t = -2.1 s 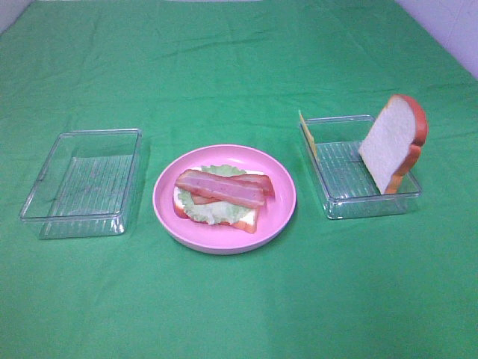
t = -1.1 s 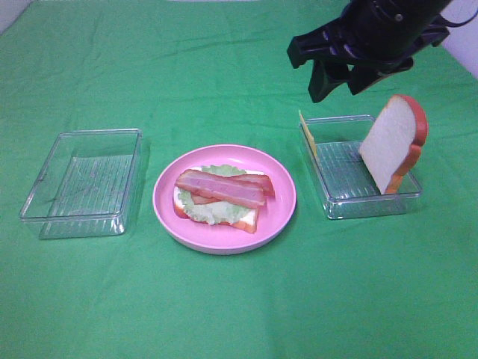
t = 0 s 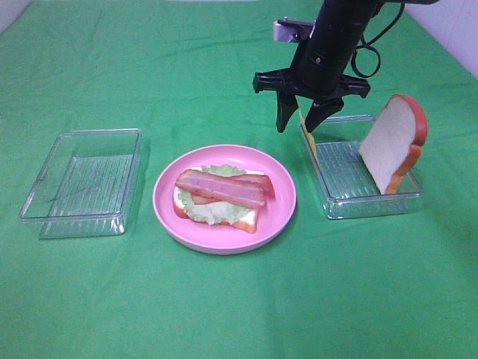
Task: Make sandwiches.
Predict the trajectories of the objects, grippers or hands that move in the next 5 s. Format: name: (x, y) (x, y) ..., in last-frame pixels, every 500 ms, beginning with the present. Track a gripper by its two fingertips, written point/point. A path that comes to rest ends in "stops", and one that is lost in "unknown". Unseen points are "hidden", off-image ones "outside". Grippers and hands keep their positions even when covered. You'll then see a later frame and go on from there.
yellow cheese slice: (308, 138) (308, 138) (314, 147) (314, 144) (295, 137) (227, 139) (176, 153) (200, 177) (206, 178) (220, 186) (223, 188)
black robot gripper: (280, 131)/(308, 131) (288, 143)/(313, 141) (296, 145)/(310, 143) (306, 141)/(313, 140) (291, 137)/(297, 135) (227, 136)/(233, 136) (177, 149)/(183, 148) (200, 167)/(207, 166) (220, 175)/(229, 174) (217, 172)/(257, 164) (246, 114)/(296, 103)

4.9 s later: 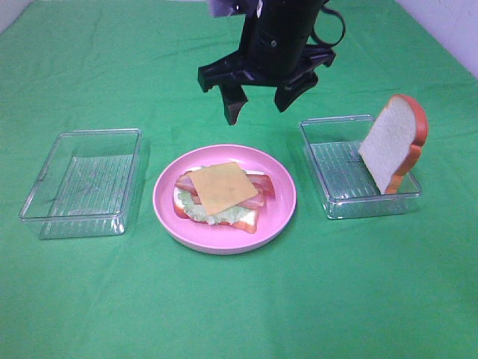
white bread slice: (393, 144) (393, 144) (393, 144) (393, 140) (395, 122) (396, 105) (365, 99) (293, 112) (250, 131) (211, 168) (204, 171)
black robot gripper: (232, 123)/(281, 111) (335, 70)/(391, 65) (402, 85)/(459, 84) (390, 109)/(440, 108) (396, 97)/(437, 95) (402, 84)/(435, 81) (378, 82)/(400, 85) (315, 95)/(326, 110) (274, 119)/(284, 136) (233, 157)/(242, 173) (225, 159)/(235, 175)

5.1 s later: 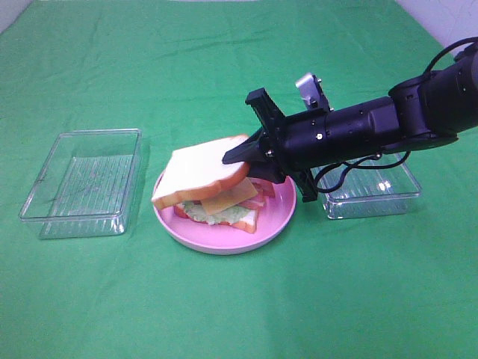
white bread slice: (202, 171) (202, 171) (208, 180) (213, 184) (216, 184) stops
black robot gripper: (223, 159)/(233, 176) (218, 155)/(235, 176) (217, 155)/(247, 183) (219, 155)/(255, 185) (236, 145)/(274, 168) (262, 128)/(304, 141) (326, 128)/(371, 132) (441, 176)/(477, 176) outside outside outside

